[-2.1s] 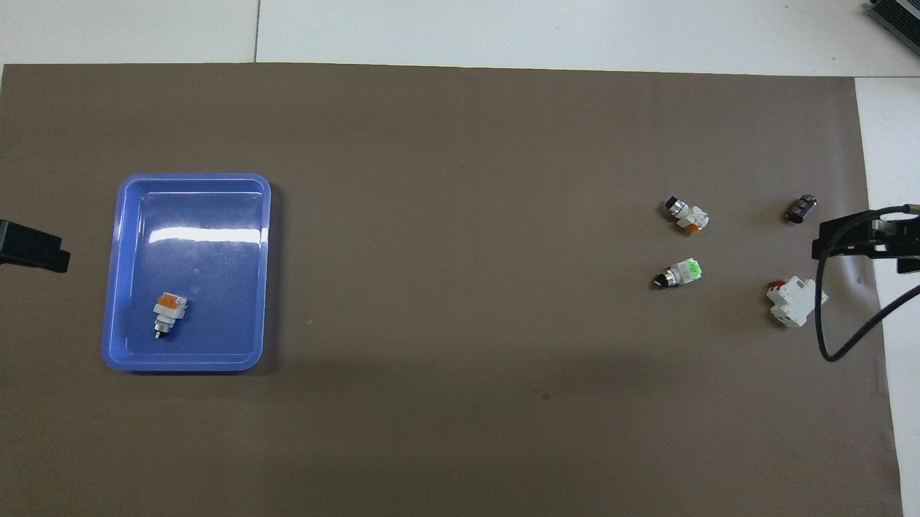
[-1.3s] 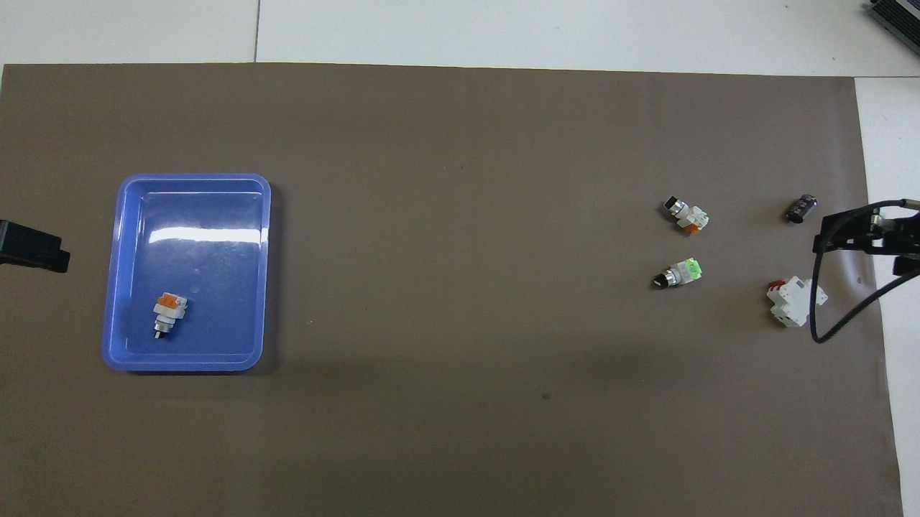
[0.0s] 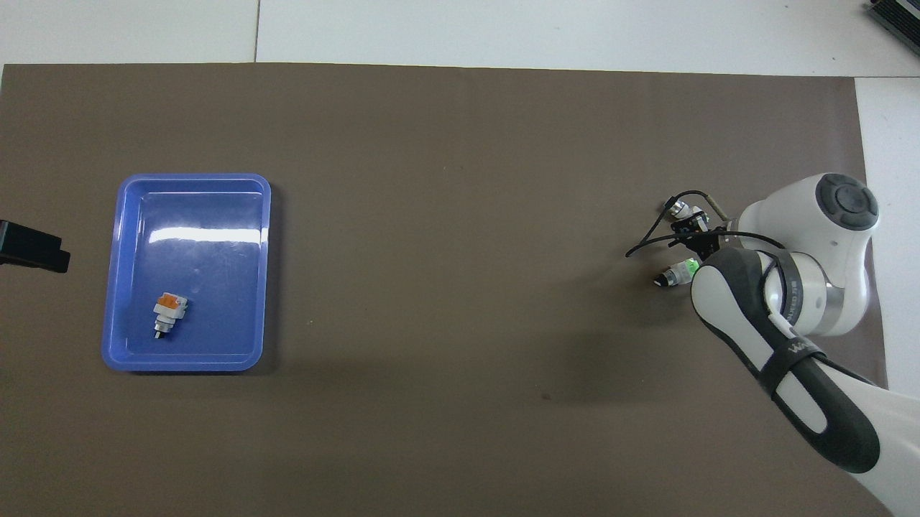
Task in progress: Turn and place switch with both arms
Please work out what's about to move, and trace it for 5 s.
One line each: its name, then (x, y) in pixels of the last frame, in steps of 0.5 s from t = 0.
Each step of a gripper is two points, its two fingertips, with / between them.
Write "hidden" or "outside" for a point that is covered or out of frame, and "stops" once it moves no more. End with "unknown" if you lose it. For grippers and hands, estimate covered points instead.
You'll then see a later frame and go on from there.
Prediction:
green and white selector switch with black knob: (678, 273) (678, 273) (680, 276) (653, 263) (554, 238) (410, 238) (345, 275) (334, 275) (336, 270) (335, 270) (328, 269)
robot's left gripper: (54, 263)/outside (54, 263)/outside (54, 263)/outside (54, 263)/outside (54, 263)/outside (55, 264)/outside (79, 274)/outside (156, 260)/(89, 291) (191, 219)/(163, 276) (250, 240)/(234, 287) (275, 258)/(263, 294)
robot's right gripper: (703, 285)/(675, 243) (698, 292)/(671, 251) (685, 282)/(674, 264) (635, 261)/(628, 238) (504, 252)/(500, 225) (396, 251)/(397, 221) (343, 291)/(344, 260) (333, 288)/(336, 257) (333, 286)/(336, 255) (332, 286)/(335, 255) (322, 287)/(325, 256)

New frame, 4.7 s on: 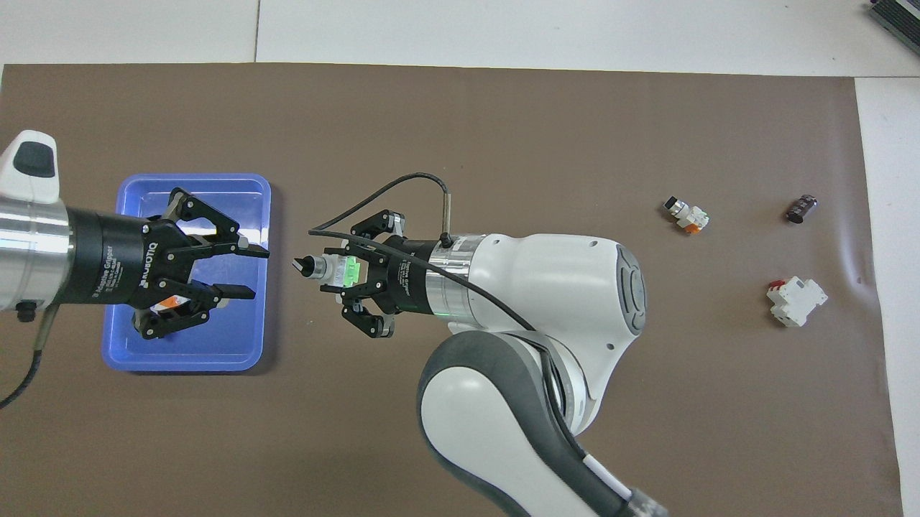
robot's left gripper: (259, 250)/(245, 291) (288, 265)/(275, 299) (294, 257)/(283, 290) (305, 257)/(293, 287) (302, 257)/(290, 285) (302, 259)/(291, 282) (299, 264)/(295, 272) (298, 264)/(295, 272) (297, 263)/(296, 272) (290, 261)/(293, 269) (282, 263)/(287, 269)

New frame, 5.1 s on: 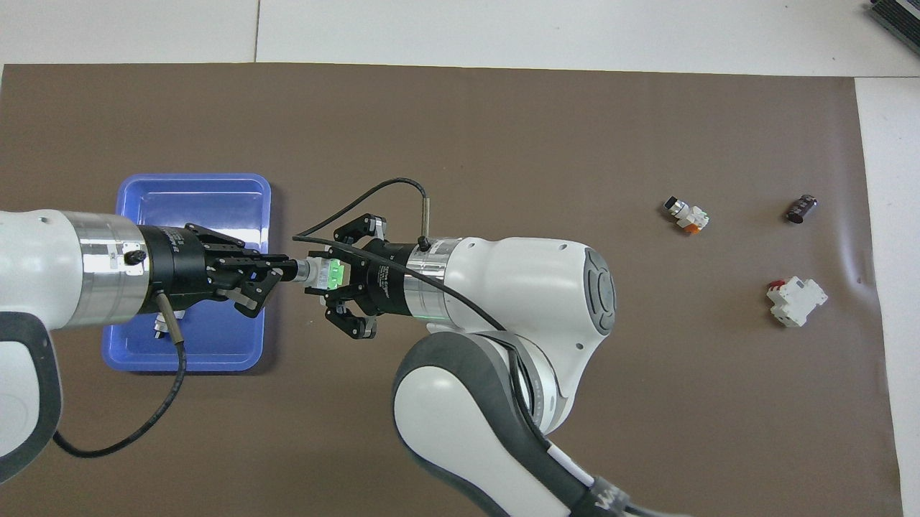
green and white selector switch with black knob: (313, 271) (309, 272) (298, 272) (244, 272) (192, 290) (182, 297) (190, 299) stops
robot's left gripper: (280, 264)/(286, 269) (271, 267)/(277, 270) (270, 266)/(276, 270) (209, 264)/(215, 267) (172, 285)/(176, 292) (152, 298)/(151, 305) (179, 292)/(177, 299) (178, 246)/(153, 289) (128, 213)/(64, 256) (66, 242)/outside (81, 231)/outside
robot's right gripper: (310, 288)/(313, 257) (303, 289)/(306, 258) (302, 289)/(305, 258) (334, 287)/(342, 215) (490, 251)/(466, 188) (656, 211)/(604, 179) (820, 225)/(750, 206) (899, 238)/(818, 221) (908, 258)/(823, 241) stops

